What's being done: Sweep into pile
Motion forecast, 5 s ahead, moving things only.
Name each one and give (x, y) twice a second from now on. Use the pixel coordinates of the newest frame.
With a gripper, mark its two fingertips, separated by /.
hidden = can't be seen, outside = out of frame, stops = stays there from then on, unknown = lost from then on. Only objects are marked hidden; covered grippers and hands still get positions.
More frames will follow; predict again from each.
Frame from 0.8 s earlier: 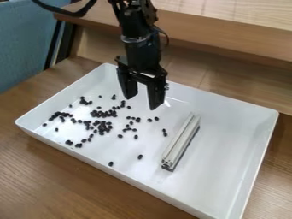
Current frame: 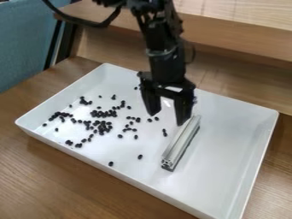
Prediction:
silver aluminium bar: (181, 142) (181, 142) (181, 142) (179, 146) (175, 154) (164, 154) (155, 145) (139, 133) (116, 123) (98, 114) (96, 107)
small black beans: (100, 122) (100, 122) (100, 122) (100, 122) (100, 122) (100, 121) (100, 121) (95, 119) (88, 117) (81, 115) (78, 112)
black robot gripper: (154, 114)/(182, 124) (160, 125)/(189, 136) (166, 136)/(197, 148) (168, 147)/(193, 157) (167, 157)/(181, 165) (155, 158)/(167, 167) (147, 147)/(157, 156) (132, 135)/(141, 143) (110, 125)/(119, 133) (92, 116)/(100, 124) (89, 109)/(98, 117)

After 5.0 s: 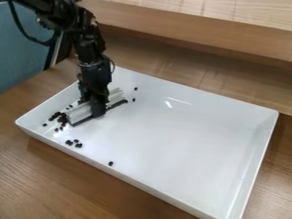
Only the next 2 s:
black robot gripper: (89, 109)/(98, 117) (84, 109)/(101, 120) (81, 109)/(104, 122) (80, 94)/(102, 101) (105, 83)/(128, 92)

